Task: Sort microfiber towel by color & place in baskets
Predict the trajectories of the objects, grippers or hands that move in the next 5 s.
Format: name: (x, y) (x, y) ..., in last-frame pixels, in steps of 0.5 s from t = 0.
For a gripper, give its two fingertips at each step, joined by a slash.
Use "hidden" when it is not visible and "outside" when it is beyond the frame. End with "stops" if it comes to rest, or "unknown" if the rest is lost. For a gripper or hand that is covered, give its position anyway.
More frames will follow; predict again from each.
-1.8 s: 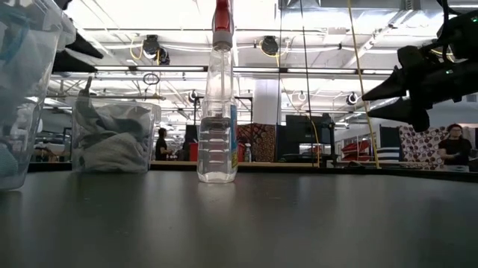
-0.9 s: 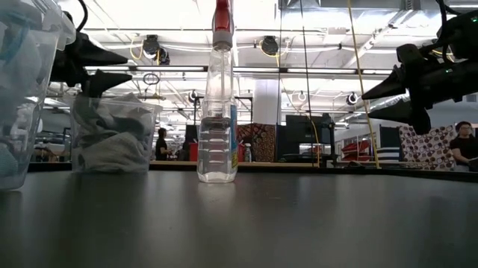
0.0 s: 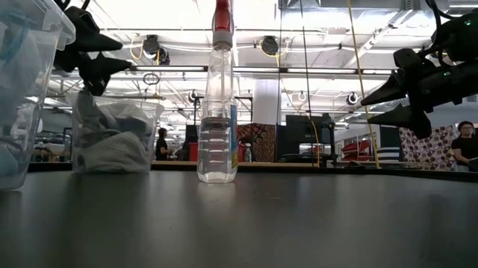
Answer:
robot's left gripper: (129, 65)/(120, 47) (128, 97)/(121, 80) (131, 99)/(127, 84) stops

